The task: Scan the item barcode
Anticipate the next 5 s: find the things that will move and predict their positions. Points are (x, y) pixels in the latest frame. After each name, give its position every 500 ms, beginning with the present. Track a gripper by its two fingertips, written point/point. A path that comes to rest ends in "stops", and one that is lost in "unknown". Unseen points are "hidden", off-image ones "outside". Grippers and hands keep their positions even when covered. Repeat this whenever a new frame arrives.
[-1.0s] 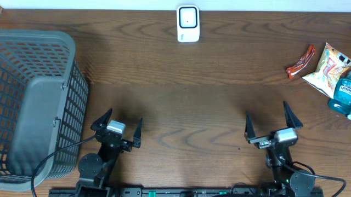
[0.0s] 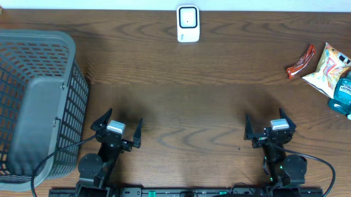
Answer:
robot's left gripper: (112, 110)/(141, 119) (112, 110)/(141, 119) (112, 110)/(141, 119) (112, 110)/(141, 119) (112, 110)/(141, 119) (109, 110)/(138, 118) (94, 112)/(124, 113) stops

